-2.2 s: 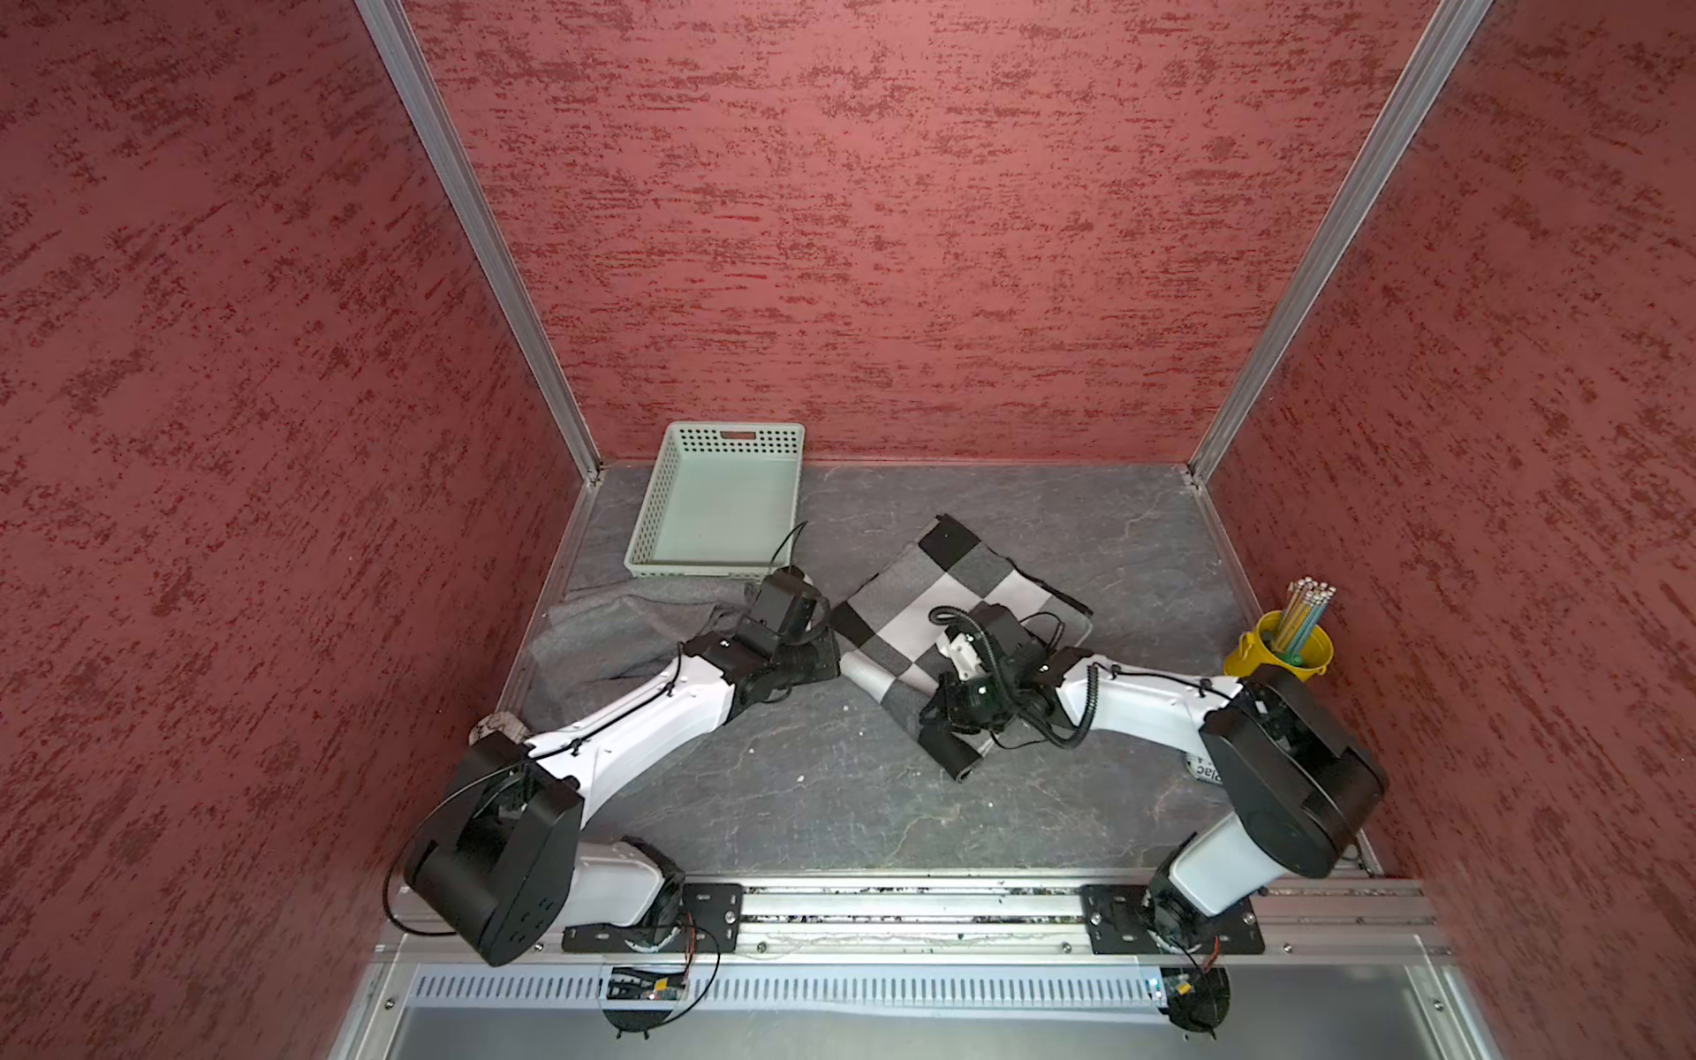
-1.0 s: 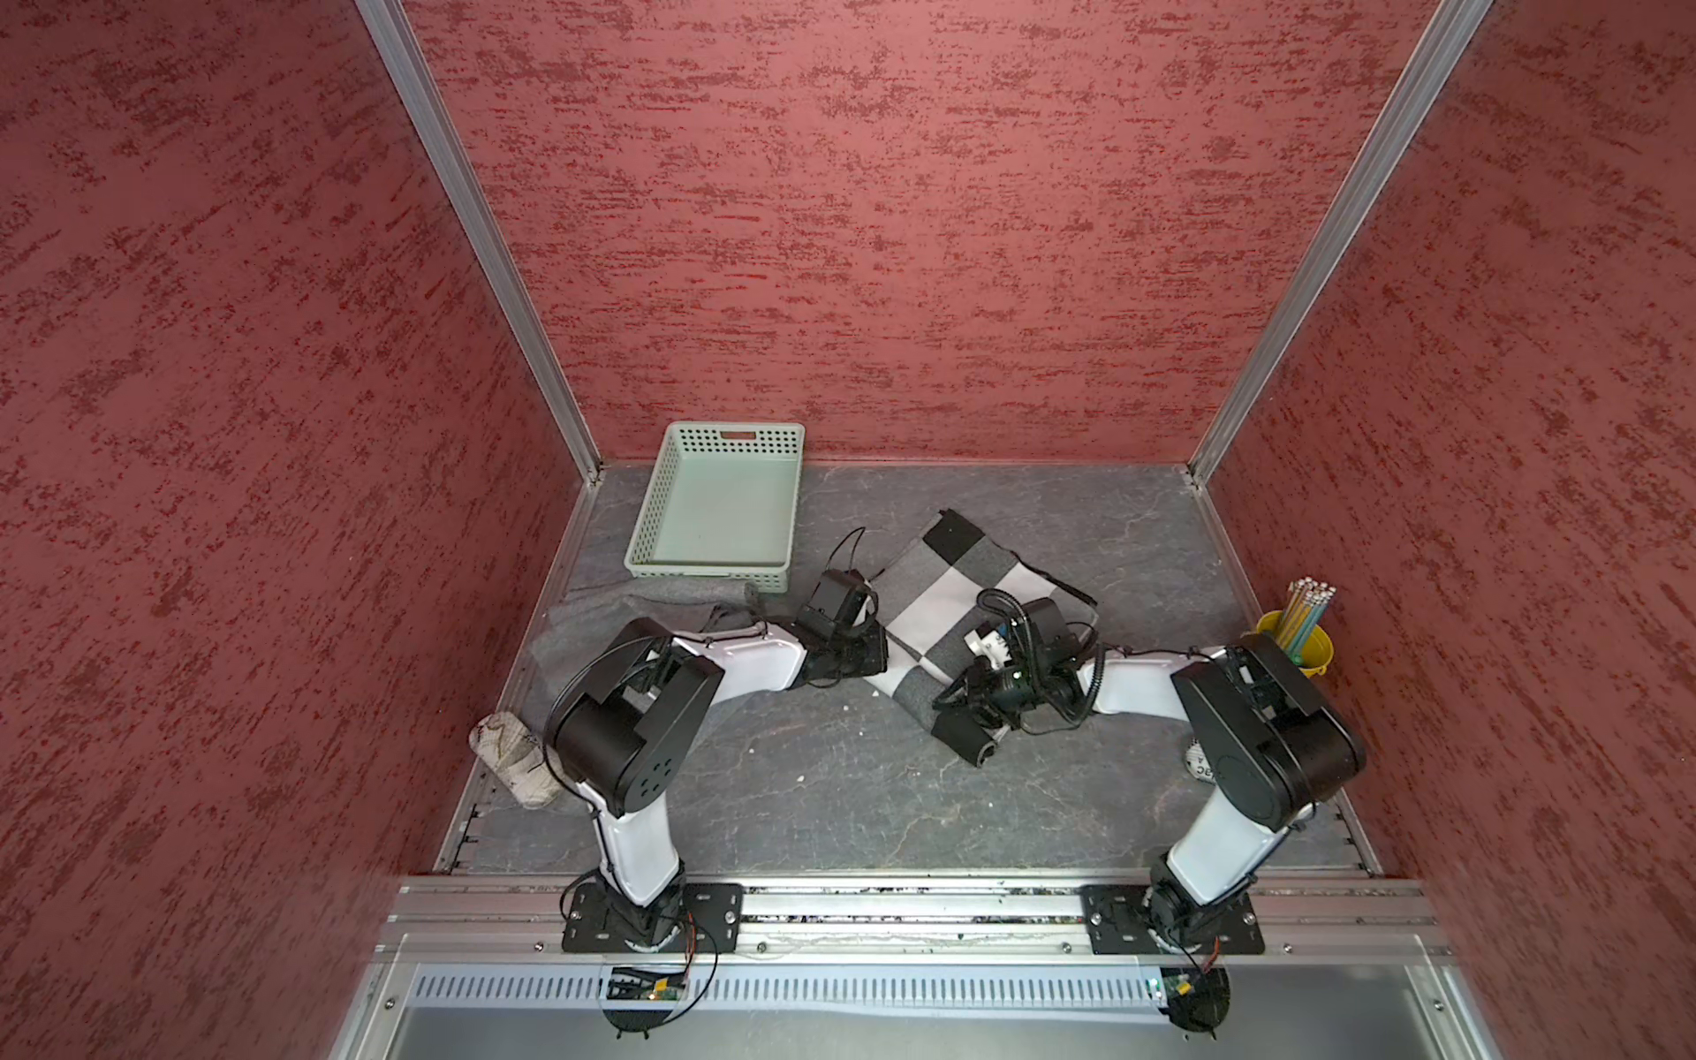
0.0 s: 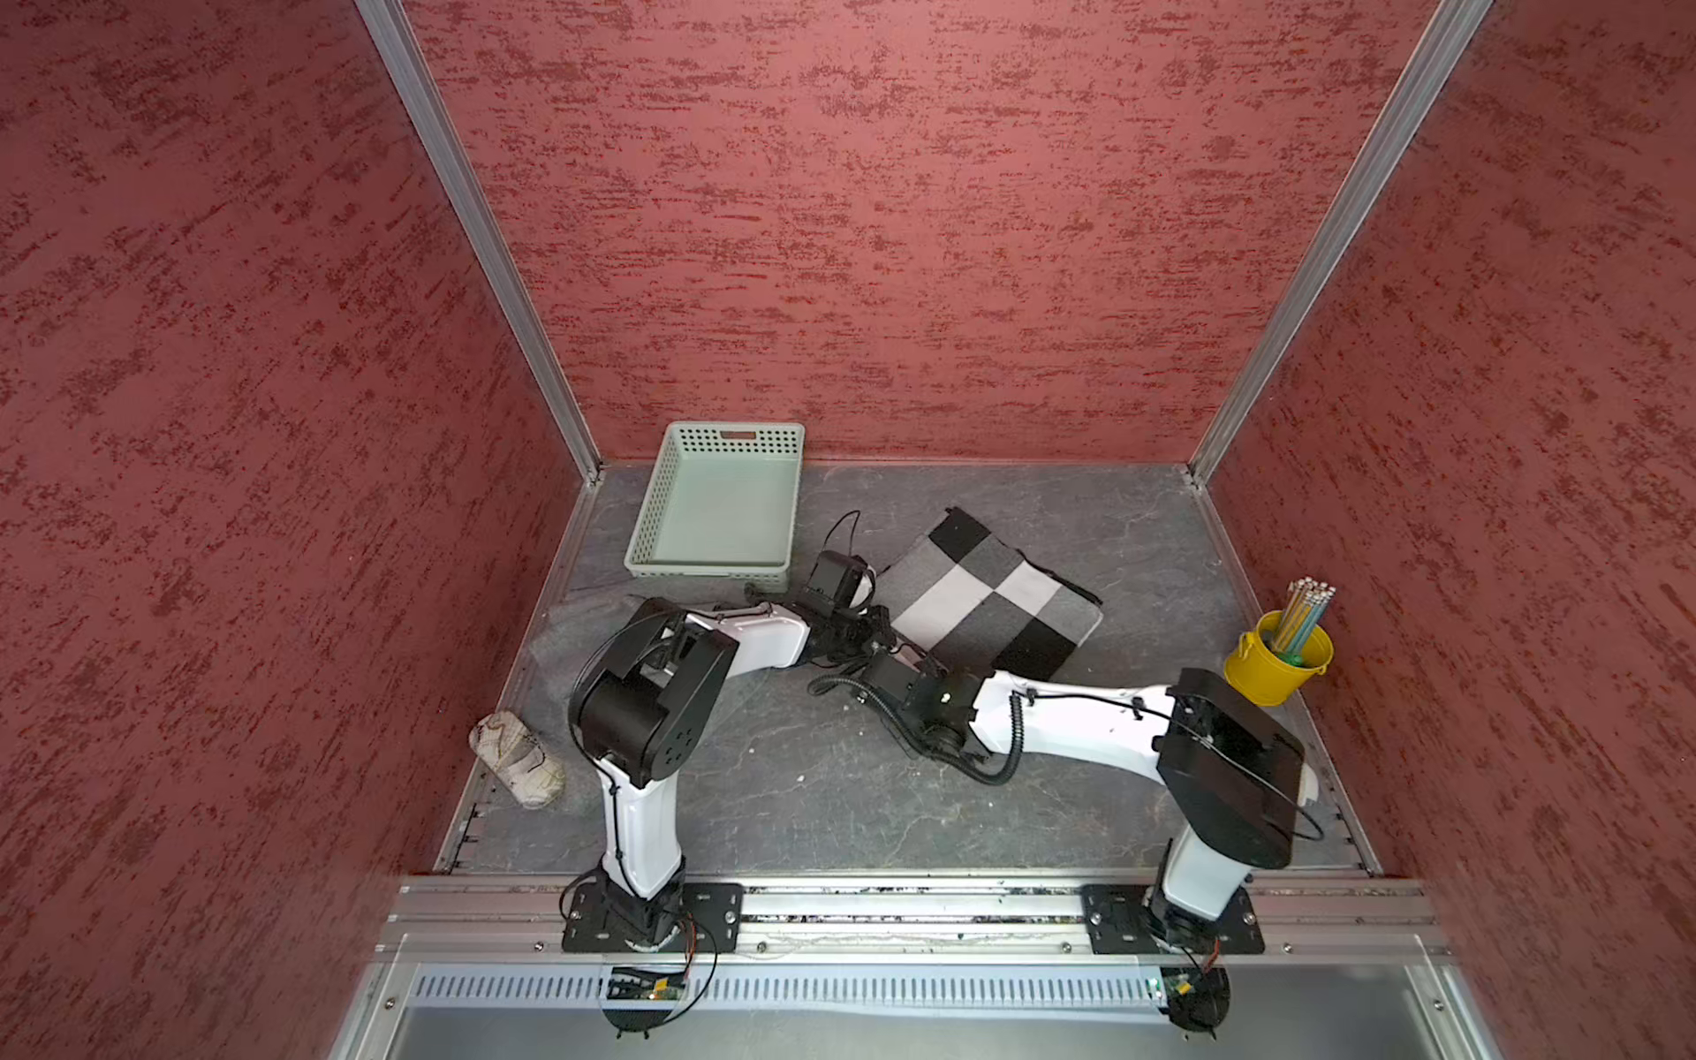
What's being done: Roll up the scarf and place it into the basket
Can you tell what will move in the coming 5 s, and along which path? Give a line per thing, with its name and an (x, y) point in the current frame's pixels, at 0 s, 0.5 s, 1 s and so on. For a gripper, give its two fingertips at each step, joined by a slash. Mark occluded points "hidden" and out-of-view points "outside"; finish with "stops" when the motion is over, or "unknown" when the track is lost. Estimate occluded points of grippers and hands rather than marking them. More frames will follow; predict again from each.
black, grey and white checkered scarf: (980, 623) (976, 627) (970, 635) (974, 649) (986, 646) (986, 645) (987, 642) (985, 640) (975, 647) (987, 656) (994, 652)
robot's left gripper: (890, 641)/(894, 641) (876, 631)/(885, 628) (839, 604)/(853, 601) (857, 637)/(871, 636) (902, 638)/(909, 638) (914, 639)/(917, 639) (914, 640)/(917, 639) (894, 620)/(901, 619) (869, 591)/(877, 590) (910, 632)/(917, 632) (934, 629)/(938, 629)
robot's right gripper: (904, 717)/(934, 691) (924, 705)/(948, 687) (899, 712)/(905, 711) (926, 710)/(930, 714) (925, 688)/(941, 699) (928, 673)/(954, 671) (908, 727)/(939, 706) (933, 715)/(952, 703) (931, 708)/(936, 709) (950, 697)/(958, 706) (971, 663)/(994, 675)

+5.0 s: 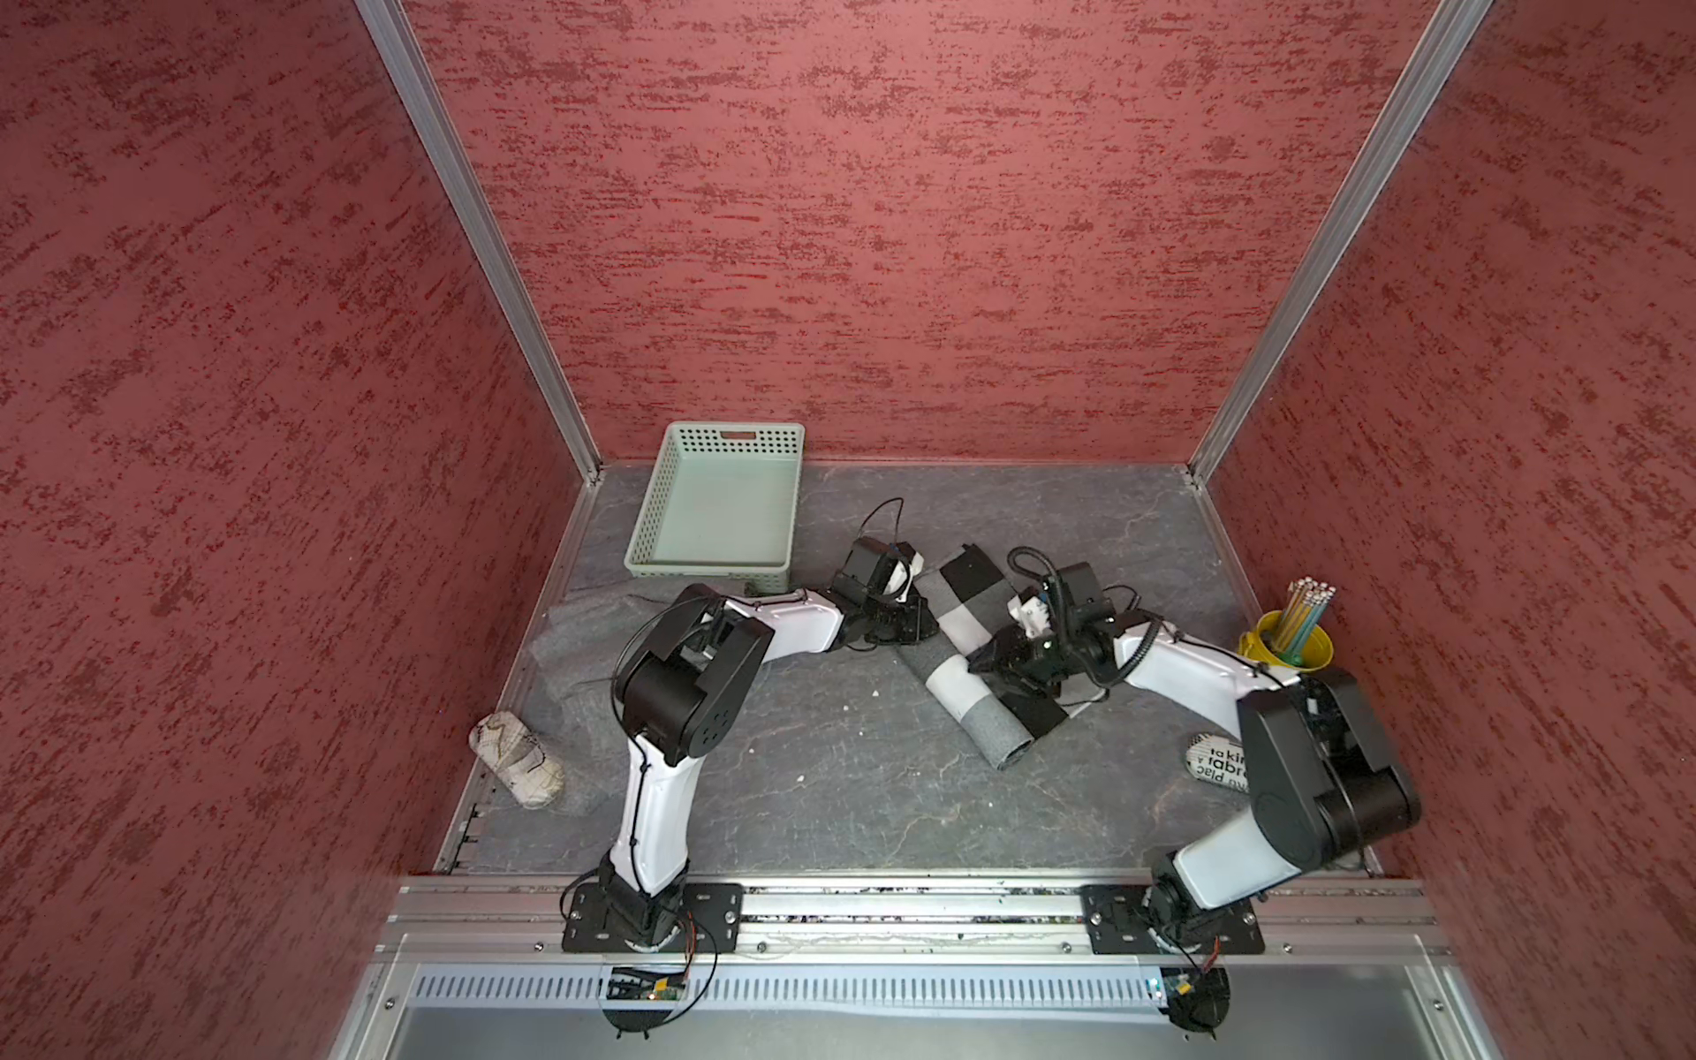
black, grey and white checkered scarf: (994, 652) (999, 649) (1002, 644) (987, 649) (985, 665) (993, 664) (992, 661) (992, 658) (981, 646) (955, 652) (935, 667)
robot's left gripper: (933, 629)/(937, 629) (940, 625)/(944, 624) (939, 624)/(944, 624) (887, 578)/(900, 575) (902, 598)/(915, 597) (950, 606)/(960, 606) (962, 603)/(970, 603) (963, 604)/(970, 603) (949, 595)/(961, 591) (882, 549)/(897, 545) (905, 595)/(919, 593)
robot's right gripper: (968, 669)/(990, 681) (932, 709)/(964, 694) (948, 715)/(982, 689) (956, 692)/(960, 690) (960, 696)/(964, 698) (971, 684)/(980, 693) (1014, 644)/(1041, 652) (946, 692)/(982, 678) (978, 695)/(1010, 681) (945, 684)/(954, 683) (940, 694)/(946, 697)

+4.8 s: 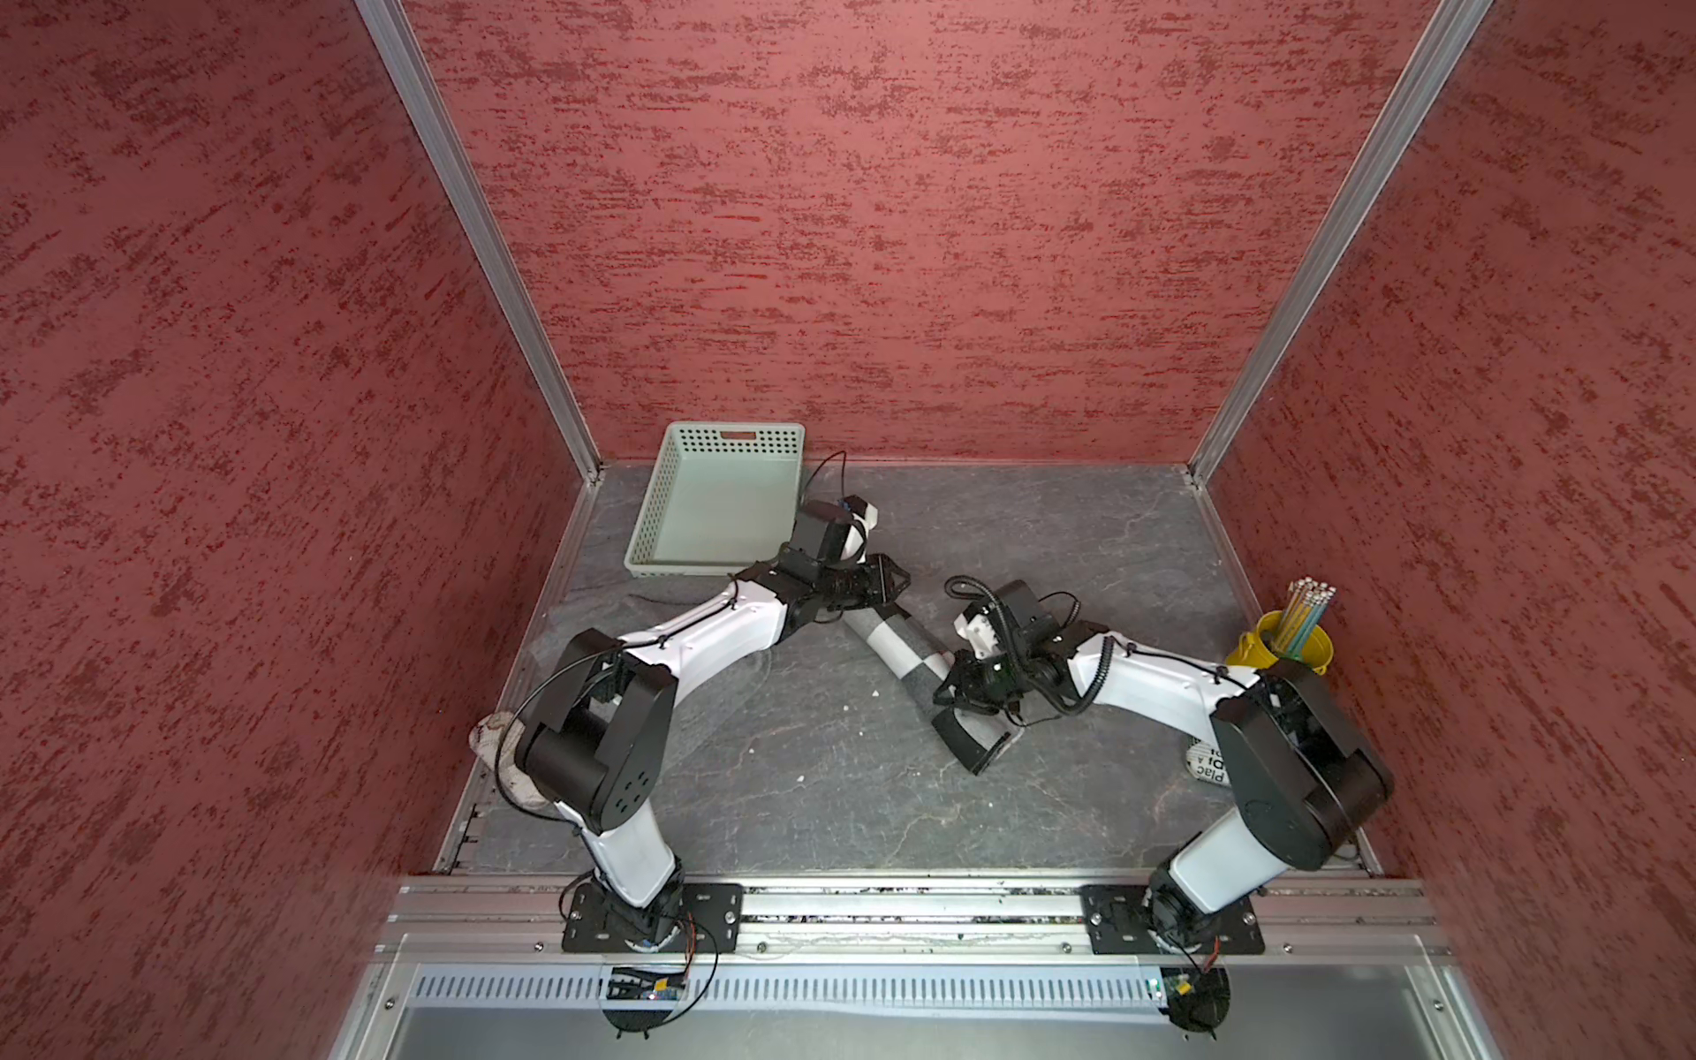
black, grey and white checkered scarf: (933, 673) (938, 655) (941, 639) (947, 634) (936, 623) (893, 587) (810, 475) (764, 460) (731, 479) (692, 489) (709, 499)
robot's left gripper: (895, 582)/(909, 580) (877, 609)/(898, 605) (897, 649)/(929, 636) (921, 630)/(952, 618) (944, 613)/(949, 611) (889, 566)/(896, 564) (816, 452)/(822, 450) (757, 437)/(761, 434) (735, 461)/(738, 457) (683, 478)/(686, 474) (702, 492)/(706, 488)
robot's right gripper: (936, 699)/(943, 701) (949, 676)/(956, 683) (950, 664)/(955, 672) (953, 659)/(957, 666) (959, 648)/(968, 662) (987, 603)/(1010, 621) (1010, 573)/(1036, 588) (1028, 570)/(1056, 588) stops

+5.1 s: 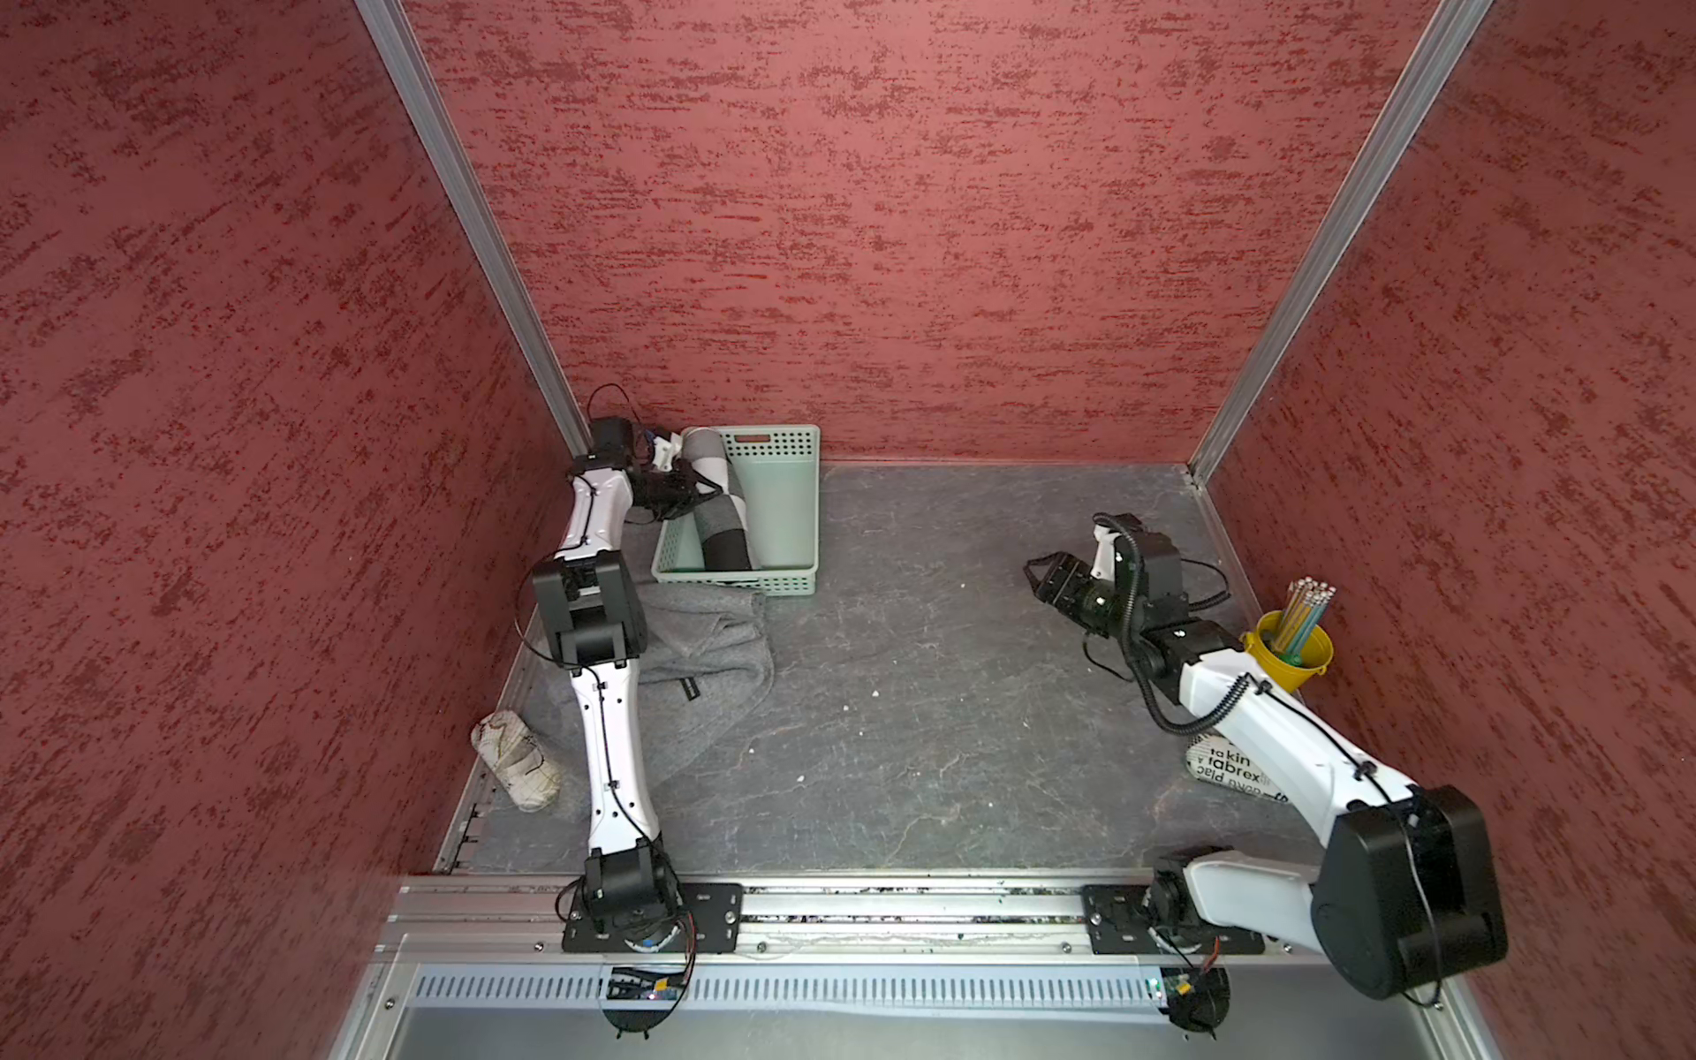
black, grey and white checkered scarf: (716, 501) (731, 504) (746, 507) (759, 509) (761, 512) (763, 514) (759, 516) (746, 516) (732, 515) stops
pale green plastic basket: (742, 509) (756, 512) (770, 514) (781, 517) (775, 517) stops
robot's left gripper: (717, 496)/(722, 492) (764, 495)/(769, 491) (777, 504)/(782, 501) (748, 503)/(768, 491) (725, 478)/(763, 457) (797, 502)/(829, 500) (785, 530)/(811, 529) (776, 535)/(801, 534) (744, 539)/(770, 537) (738, 539)/(769, 536) (733, 465)/(784, 451)
robot's right gripper: (1026, 565)/(1056, 585) (1028, 566)/(1058, 585) (1028, 569)/(1057, 587) (1027, 568)/(1057, 587) (1027, 568)/(1058, 586) (1027, 568)/(1056, 586) (893, 517)/(926, 525) (823, 523)/(856, 527) (830, 542)/(854, 544) (827, 541)/(855, 542) (820, 520)/(859, 522)

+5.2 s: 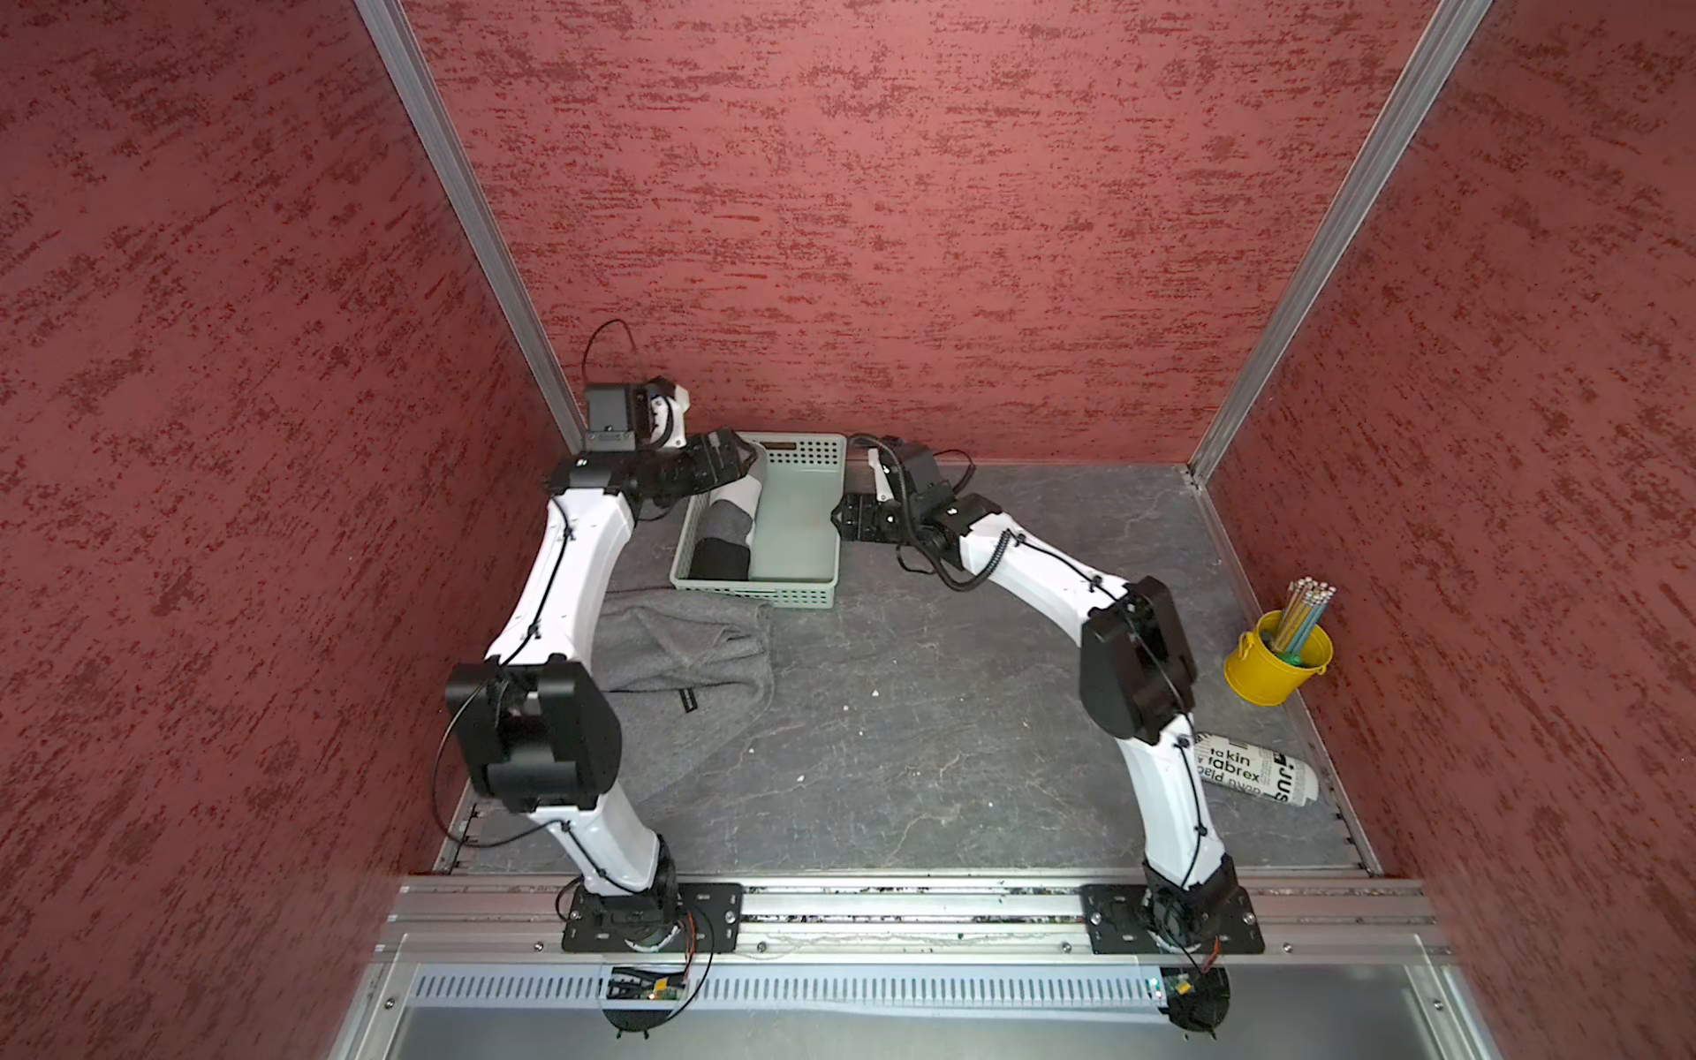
plain grey scarf: (652, 689) (652, 689) (698, 692) (851, 684) (981, 664) (986, 662) (986, 662) (990, 659) (996, 624) (966, 599) (909, 636)
robot's left gripper: (701, 475)/(752, 454) (620, 569)/(672, 532) (623, 584)/(671, 543) (644, 571)/(690, 534) (773, 597)/(816, 594) (874, 598)/(910, 610) (929, 583)/(961, 604) (960, 605)/(961, 606) (933, 498)/(934, 498) (787, 563)/(788, 563) (721, 671)/(722, 670)
robot's right gripper: (834, 515)/(874, 517) (763, 668)/(801, 664) (747, 675)/(747, 675) (938, 622)/(939, 622) (1034, 588)/(1073, 592) (1054, 695)/(1093, 714) (1025, 701)/(1059, 731) (1023, 691)/(1040, 706) (1106, 645)/(1108, 646) (1128, 518)/(1152, 522) (1091, 555)/(1136, 555)

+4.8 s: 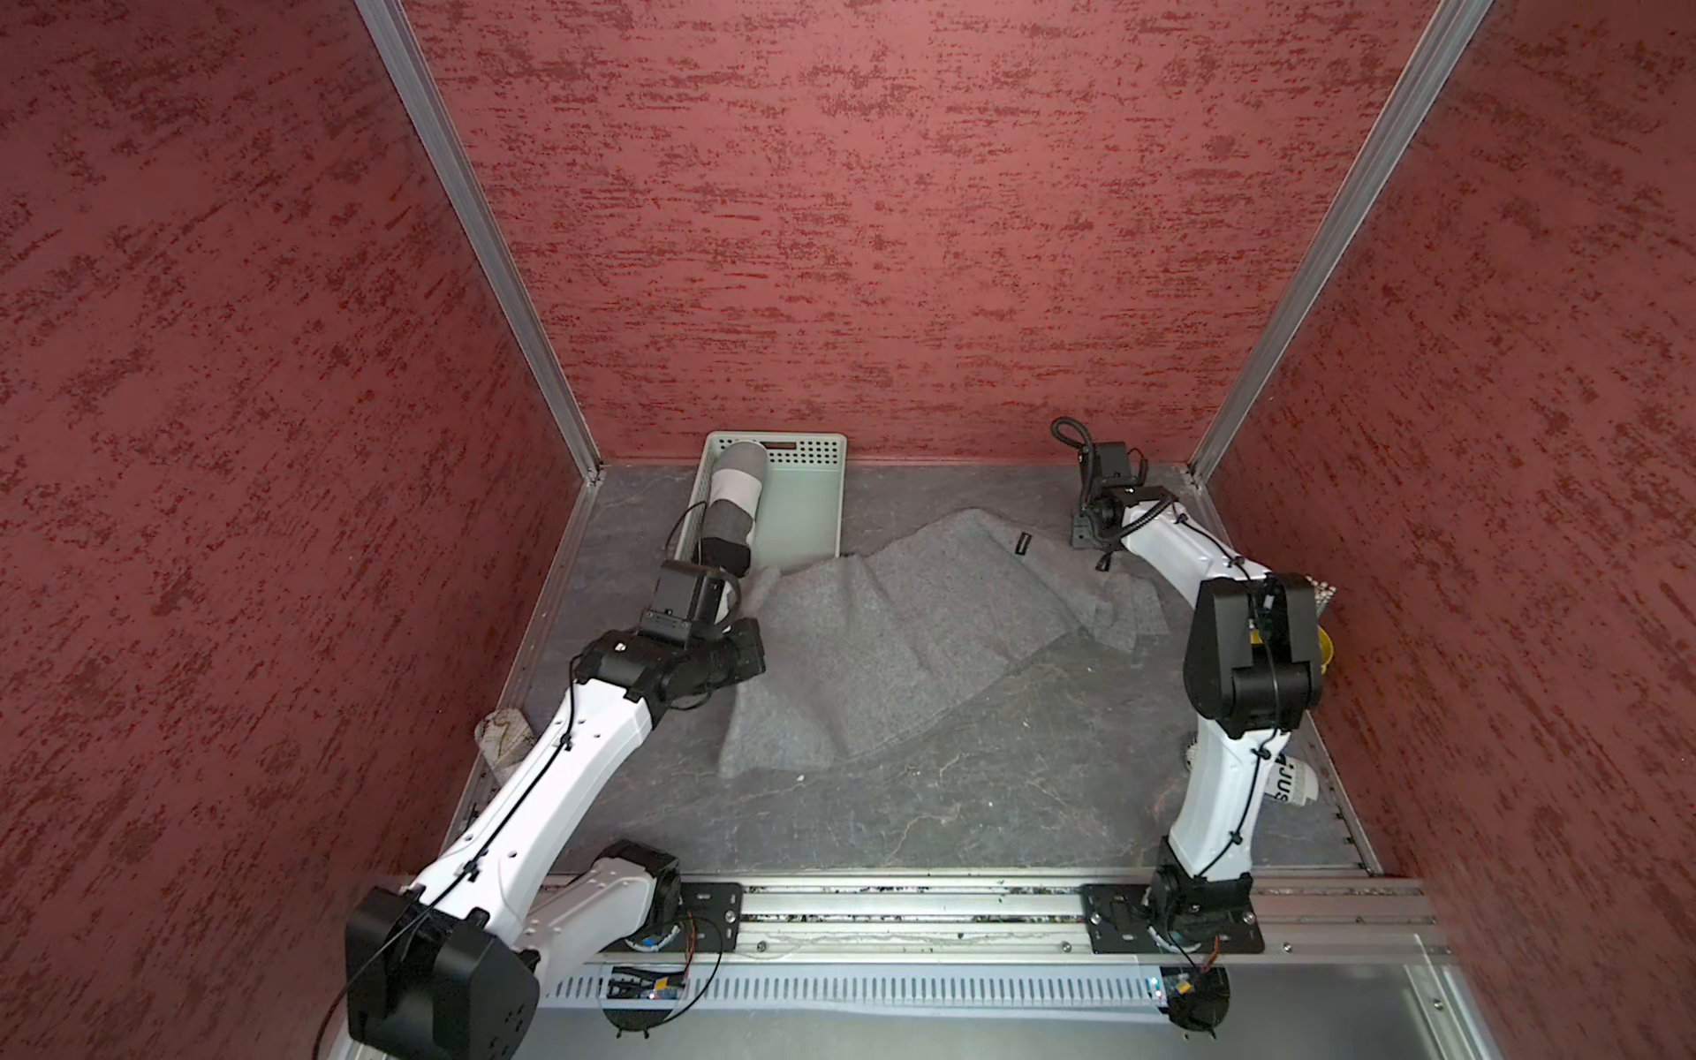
plain grey scarf: (920, 631) (893, 644) (888, 649) (888, 649) (888, 649) (888, 649) (892, 647) (911, 645) (920, 647) (955, 630) (1009, 598)
robot's left gripper: (756, 652)/(756, 652) (708, 674)/(709, 673) (718, 680)/(719, 679) (721, 681)/(722, 681) (722, 682)/(723, 682) (723, 682)/(725, 682) (714, 685)/(715, 685) (681, 689)/(683, 689) (706, 696)/(707, 696) (833, 626)/(834, 626) (1020, 502)/(1021, 502)
robot's right gripper: (1092, 531)/(1135, 531) (1087, 570)/(1128, 578) (1074, 591)/(1106, 606) (1073, 574)/(1104, 590) (1069, 602)/(1095, 619) (1063, 595)/(1089, 612) (1091, 572)/(1092, 572) (1134, 474)/(1135, 474) (1100, 525)/(1131, 525) (1090, 577)/(1121, 584) (1090, 575)/(1124, 585)

